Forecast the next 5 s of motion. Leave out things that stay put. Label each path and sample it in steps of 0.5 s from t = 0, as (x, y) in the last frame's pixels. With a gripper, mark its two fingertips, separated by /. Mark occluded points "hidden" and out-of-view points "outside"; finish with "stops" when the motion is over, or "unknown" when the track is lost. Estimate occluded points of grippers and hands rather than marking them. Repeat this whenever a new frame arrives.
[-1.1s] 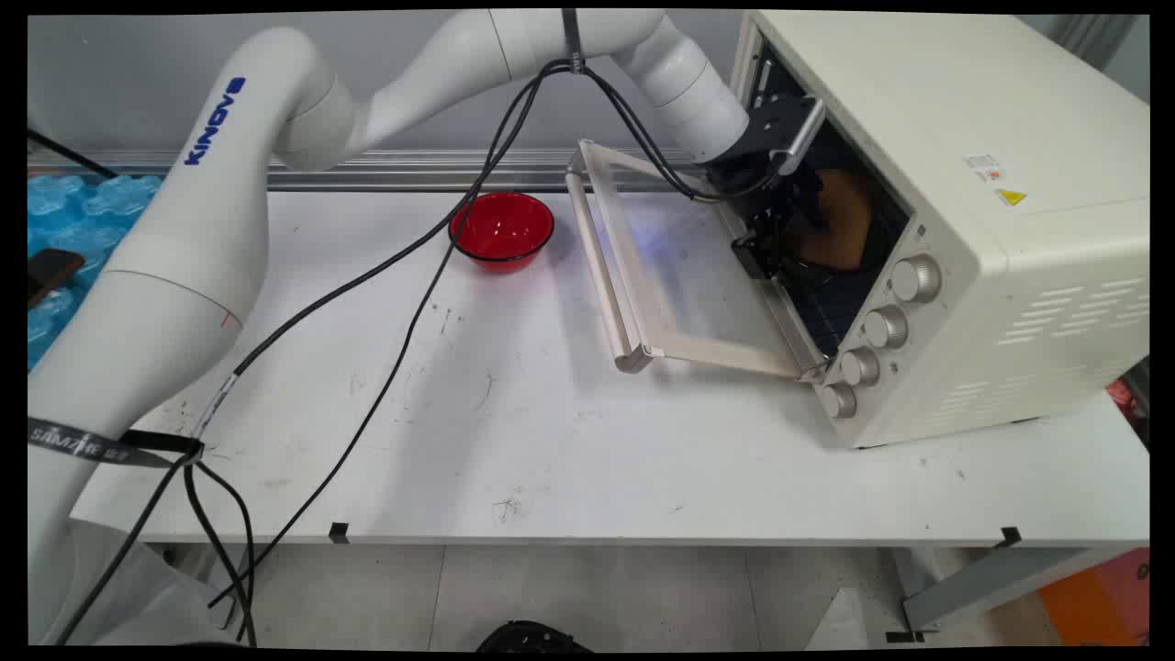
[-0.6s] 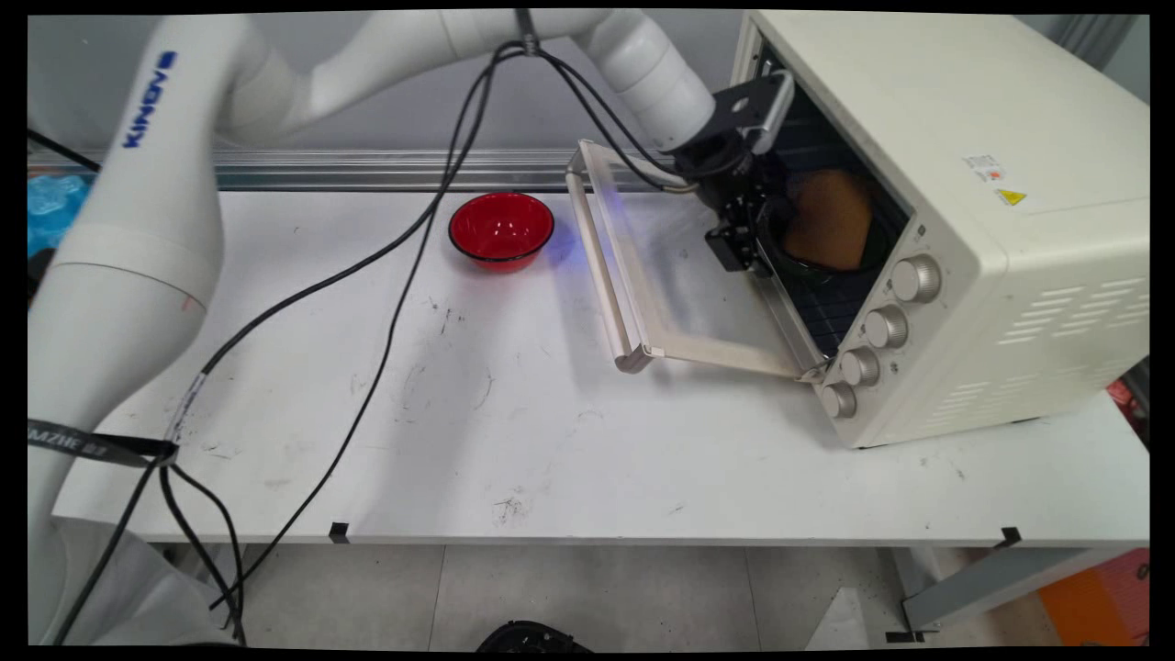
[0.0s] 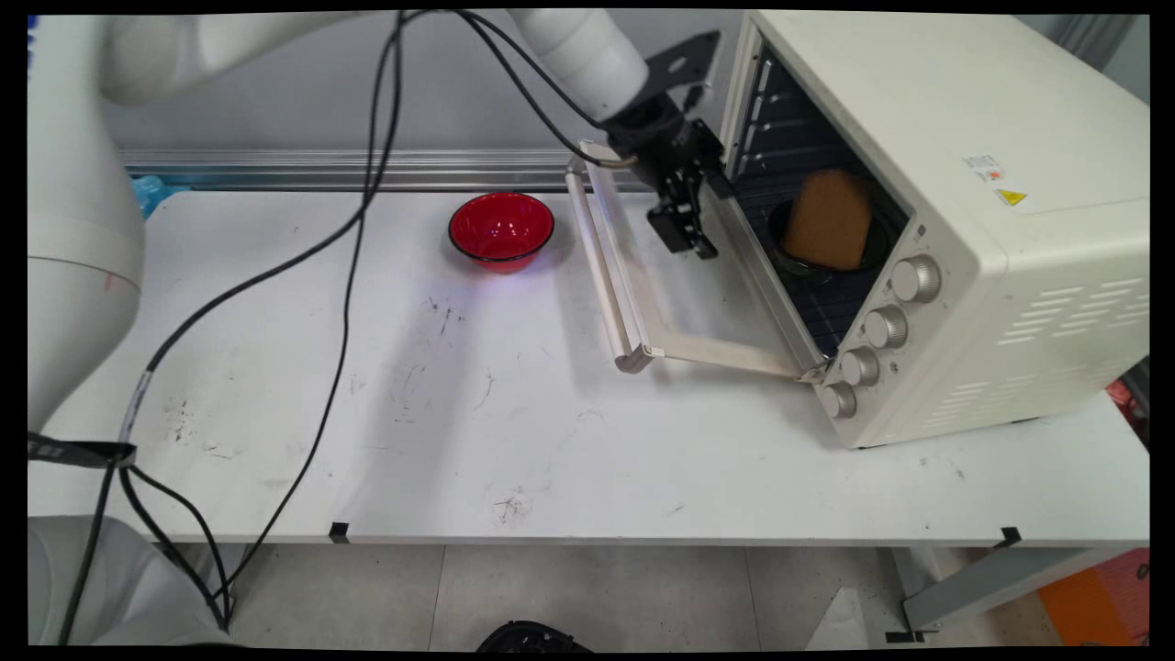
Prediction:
black robot gripper: (711, 255)/(727, 195) (664, 230)/(668, 170) (617, 206)/(610, 145) (559, 231)/(547, 173) (518, 268)/(503, 213) (520, 285)/(512, 255) (537, 290)/(535, 283) (562, 294)/(561, 286) (585, 290)/(583, 283) (602, 275)/(600, 268) (611, 255)/(610, 248)

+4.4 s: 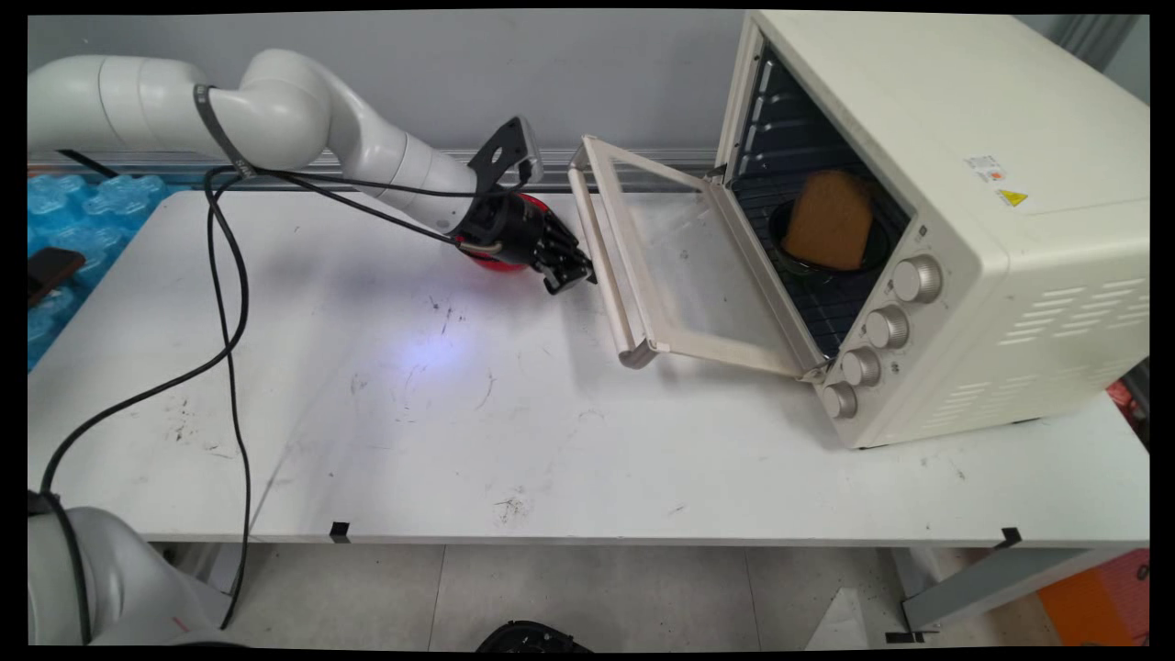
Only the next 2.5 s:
glass oven door with handle: (683, 261) (691, 251) (698, 241) (710, 229) (736, 215) (778, 198)
black robot gripper: (600, 279)/(599, 272) (610, 259)/(608, 252) (619, 239)/(617, 232) (634, 214)/(632, 206) (655, 182)/(654, 174) (672, 160)/(670, 152)

